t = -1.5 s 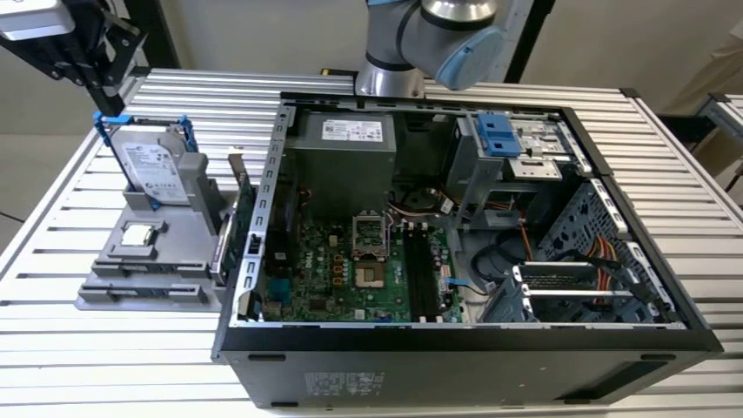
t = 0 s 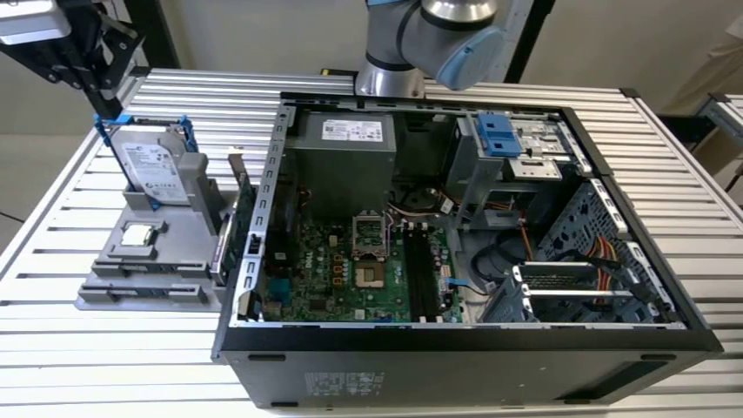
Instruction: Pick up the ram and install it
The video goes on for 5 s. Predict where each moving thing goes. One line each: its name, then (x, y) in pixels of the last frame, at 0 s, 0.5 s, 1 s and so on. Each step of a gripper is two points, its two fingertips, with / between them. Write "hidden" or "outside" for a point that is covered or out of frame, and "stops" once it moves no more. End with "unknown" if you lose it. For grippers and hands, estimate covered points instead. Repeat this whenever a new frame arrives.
gripper: (114, 114)/(114, 114) (111, 120)/(111, 120) (110, 122)/(110, 122) (107, 123)/(107, 123) (105, 126)/(105, 126) (103, 130)/(103, 130) (100, 135)/(100, 135) (102, 138)/(102, 138) (102, 143)/(102, 143) (100, 149)/(100, 149) (98, 155)/(98, 155)

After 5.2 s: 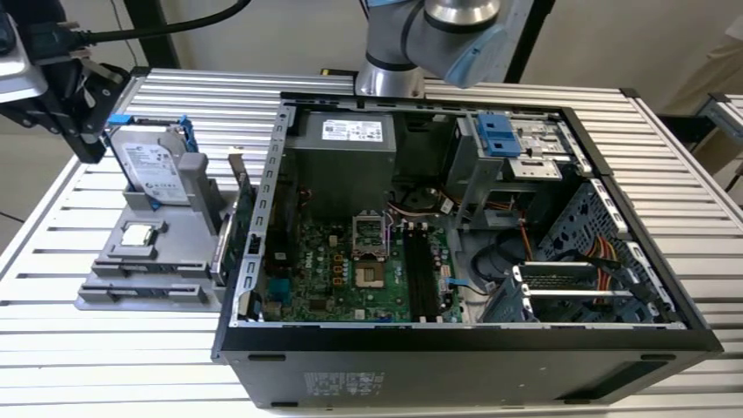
gripper: (96, 157)/(96, 157) (94, 162)/(94, 162) (92, 167)/(92, 167) (90, 171)/(90, 171) stops

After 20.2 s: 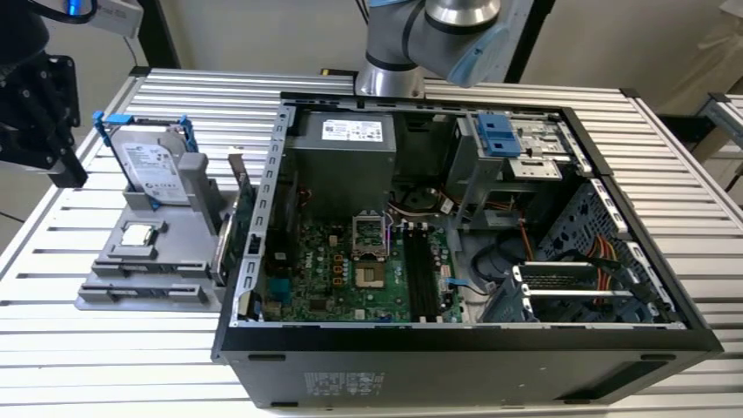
gripper: (75, 182)/(75, 182) (75, 182)/(75, 182) (85, 141)/(49, 209) (85, 141)/(50, 209) (84, 141)/(50, 209) (84, 141)/(50, 208) (86, 141)/(49, 209) (88, 142)/(50, 210) (93, 143)/(55, 210) stops

